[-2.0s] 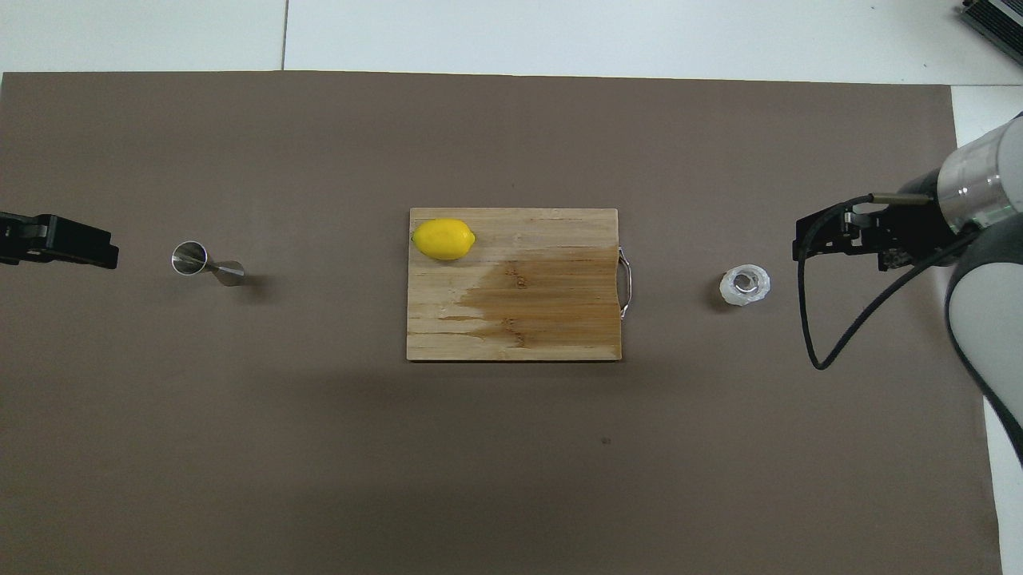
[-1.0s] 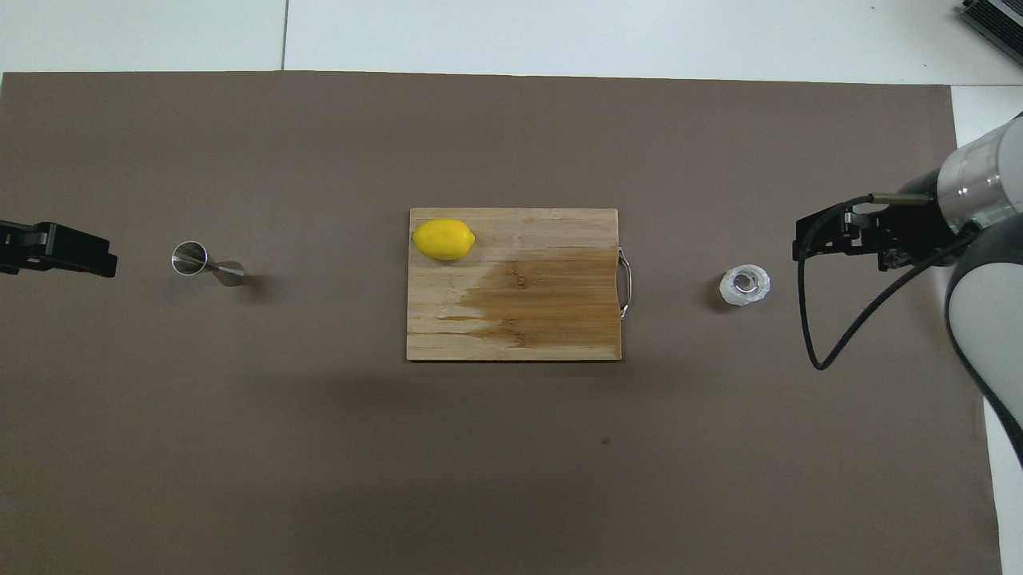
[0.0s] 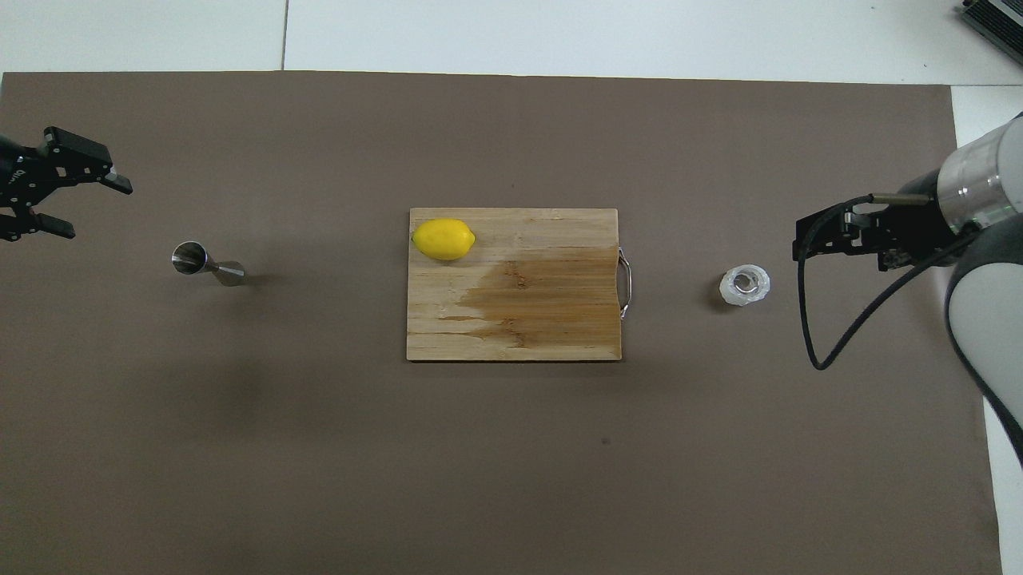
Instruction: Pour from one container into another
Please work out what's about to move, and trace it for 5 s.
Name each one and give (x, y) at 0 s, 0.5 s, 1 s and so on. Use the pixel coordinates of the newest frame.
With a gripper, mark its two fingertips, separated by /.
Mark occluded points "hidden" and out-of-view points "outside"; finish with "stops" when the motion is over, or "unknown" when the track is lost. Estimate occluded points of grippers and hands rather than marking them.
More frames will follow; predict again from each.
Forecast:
metal jigger: (206, 265) (206, 265) (206, 265) (206, 265) (206, 265) (206, 265) (206, 265) (206, 265) (206, 268) (208, 256) (265, 235)
robot's left gripper: (123, 185)/(71, 227) (142, 173)/(112, 231) (149, 170)/(138, 232) (166, 207)/(165, 265) (183, 237)/(184, 293) (193, 245)/(197, 299) (212, 244)/(216, 299) (216, 244)/(222, 296) (223, 260)/(224, 273) (224, 246)/(226, 259) (282, 226)/(283, 241)

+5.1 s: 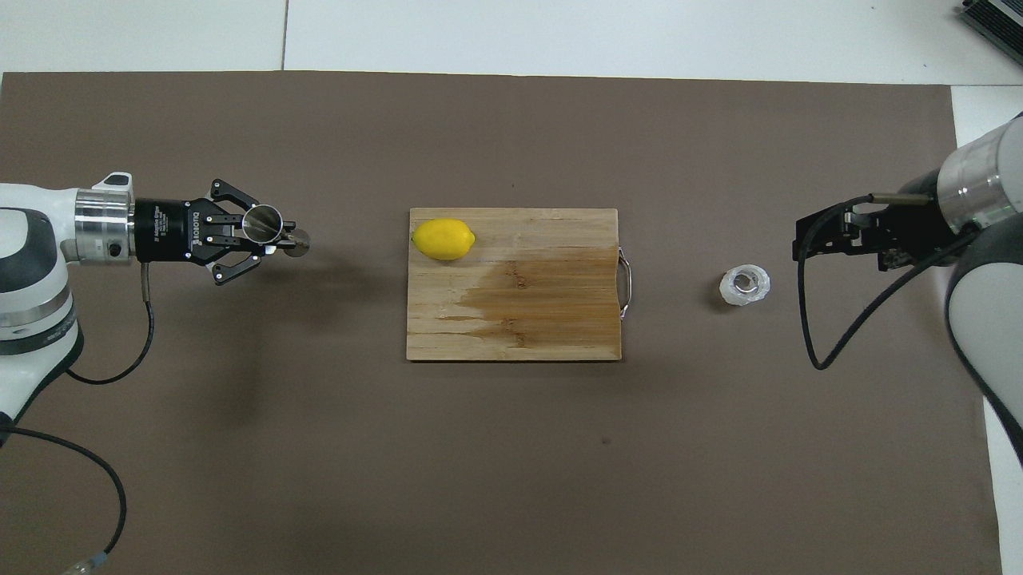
metal jigger: (275, 232) (353, 224) (457, 220) (507, 241) (521, 244) (524, 257) (532, 268) stops
robot's left gripper: (292, 223)/(293, 238) (399, 203)/(401, 218) (487, 214)/(490, 229) (521, 234)/(524, 248) (528, 241)/(532, 254) (535, 256)/(539, 269) (524, 243)/(537, 292) (513, 237)/(522, 296) (485, 251)/(478, 310) (414, 263)/(382, 317) (331, 249)/(278, 292)

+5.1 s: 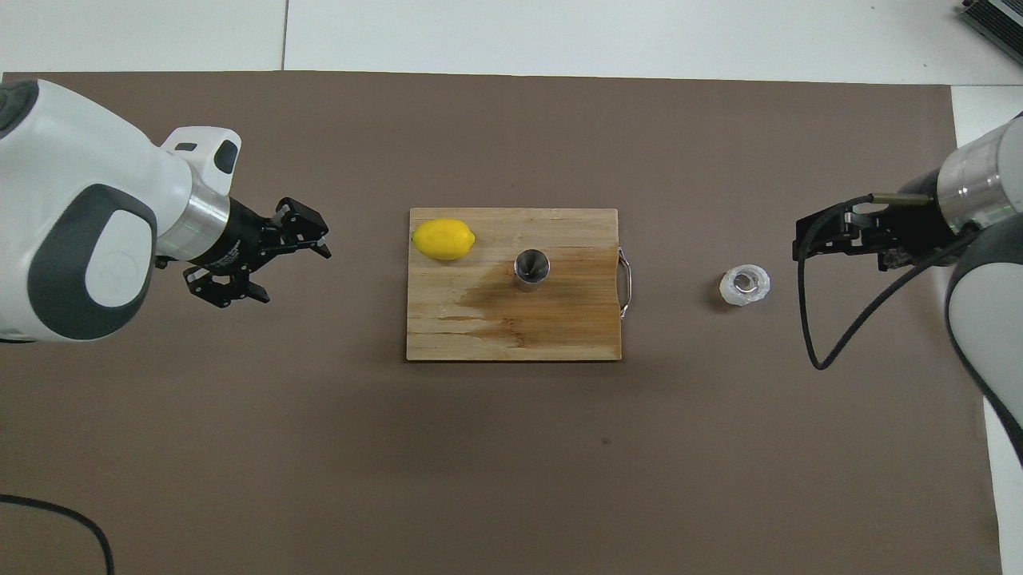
robot's left gripper: (304, 247)/(246, 286) (196, 237)/(119, 253) (158, 247)/(71, 248) (141, 246)/(51, 241) (147, 253)/(57, 248) (149, 263)/(60, 258) stops
robot's right gripper: (880, 259)/(799, 250) (880, 259)/(799, 250) (881, 260)/(800, 251) (893, 255)/(819, 270) (864, 222)/(825, 275) (792, 232)/(782, 288) (776, 249)/(773, 307) (740, 263)/(740, 317) (740, 262)/(741, 316) (732, 270)/(732, 300) (718, 248)/(717, 277)

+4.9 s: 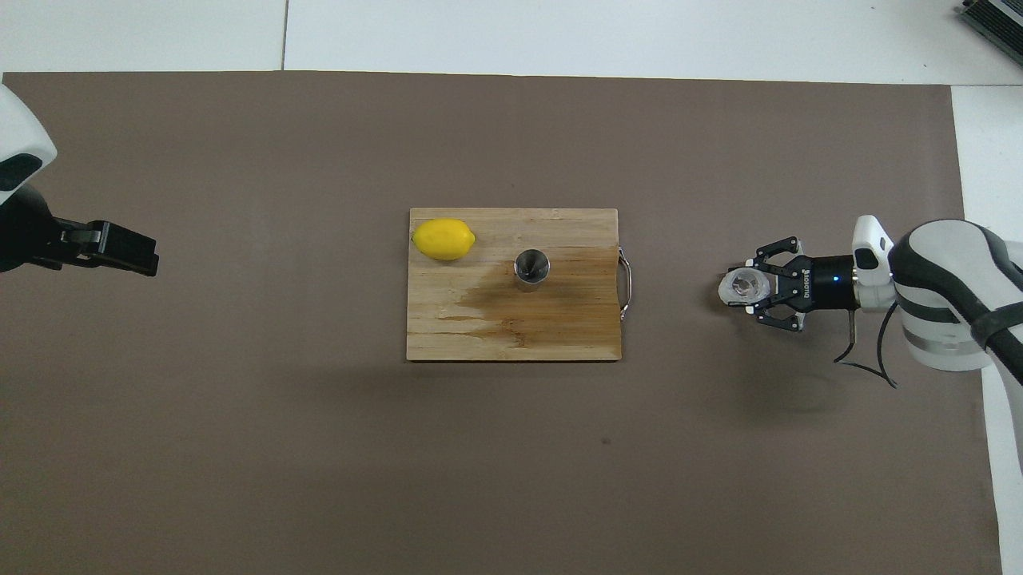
small clear glass: (743, 287) (682, 246) (605, 231) (564, 245) (560, 252) (558, 255) (558, 254) (553, 254) (554, 251) (569, 237) (607, 220)
robot's right gripper: (723, 251)/(723, 281) (661, 222)/(656, 252) (591, 223)/(582, 254) (571, 230)/(566, 263) (570, 233)/(570, 267) (572, 231)/(574, 265) (570, 227)/(573, 260) (565, 230)/(568, 263) (559, 230)/(558, 264) (572, 217)/(569, 251) (620, 204)/(615, 237)

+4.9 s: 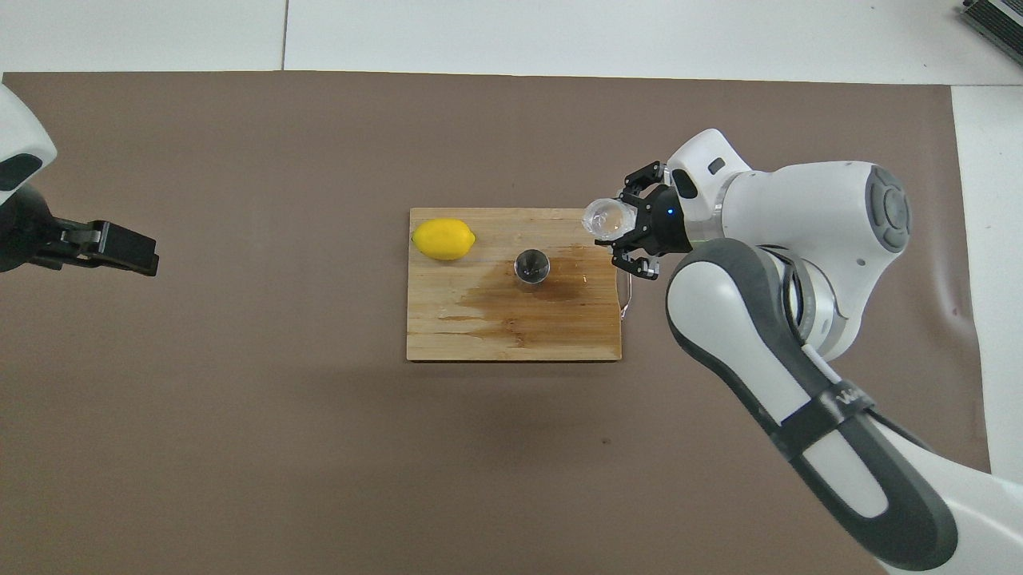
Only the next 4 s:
small clear glass: (607, 220) (673, 247) (738, 279) (750, 289) stops
robot's right gripper: (612, 204)/(606, 237) (685, 224)/(681, 255) (735, 270)/(733, 299) (748, 248)/(744, 303) (750, 257)/(733, 310) (787, 266)/(751, 306) (852, 283)/(792, 306) (933, 288)/(851, 287) (952, 293)/(866, 290)

